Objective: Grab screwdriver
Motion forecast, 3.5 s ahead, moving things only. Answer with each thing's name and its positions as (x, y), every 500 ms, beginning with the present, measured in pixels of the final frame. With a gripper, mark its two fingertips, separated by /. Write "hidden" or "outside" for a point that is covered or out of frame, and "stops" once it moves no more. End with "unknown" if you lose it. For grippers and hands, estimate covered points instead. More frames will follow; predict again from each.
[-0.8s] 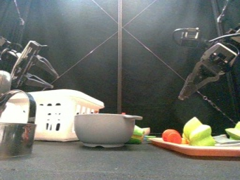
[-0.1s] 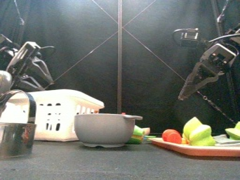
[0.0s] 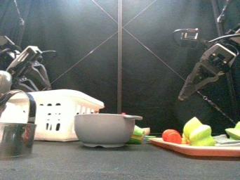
white plastic basket: (53, 115) (53, 115) (53, 115) (51, 114) (50, 114) (48, 113) (49, 114) (51, 114)
robot's left gripper: (39, 92)/(49, 80) (42, 97)/(55, 90) (37, 105)/(53, 102) (32, 118)/(49, 118) (30, 123)/(47, 123) (31, 127)/(44, 128) (44, 118)/(52, 117) (53, 99)/(61, 97)
robot's right gripper: (186, 89)/(182, 94) (186, 90)/(182, 95) (183, 94)/(180, 98) stops

